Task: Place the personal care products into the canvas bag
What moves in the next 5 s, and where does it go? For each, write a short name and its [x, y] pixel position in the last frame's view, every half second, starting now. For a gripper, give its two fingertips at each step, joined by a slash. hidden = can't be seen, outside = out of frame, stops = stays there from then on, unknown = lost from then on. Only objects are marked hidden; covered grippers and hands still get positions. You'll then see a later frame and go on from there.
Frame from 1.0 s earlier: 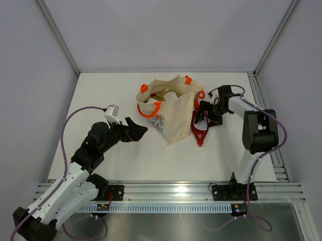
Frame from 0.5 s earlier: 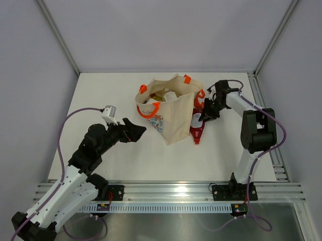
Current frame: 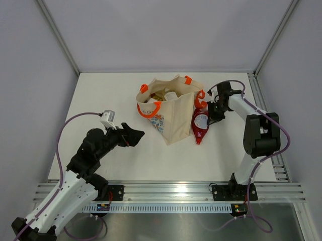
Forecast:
red bottle with white label: [200, 124] [200, 124] [200, 124] [203, 123] [210, 119] [218, 118] [222, 100] [186, 75] [174, 77] [167, 83] [170, 88]
robot's right gripper: [208, 124]/[208, 124] [208, 115]/[220, 114] [195, 120]/[210, 123] [201, 122]/[209, 123] [209, 118]/[214, 119] [216, 117]/[219, 120] [220, 98]/[222, 102] [185, 74]/[187, 74] [168, 71]/[170, 70] [166, 85]/[168, 83] [170, 90]/[170, 85]

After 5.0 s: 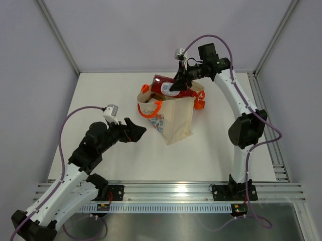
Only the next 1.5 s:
red bottle with white label: [171, 87] [162, 98] [157, 96] [157, 97]
robot's left gripper: [132, 127]/[145, 128] [132, 127]/[146, 128] [130, 127]/[144, 128] [125, 128]/[139, 129]
robot's right gripper: [169, 89]/[170, 85] [161, 103]/[161, 94] [174, 86]/[181, 76] [222, 88]/[241, 85]

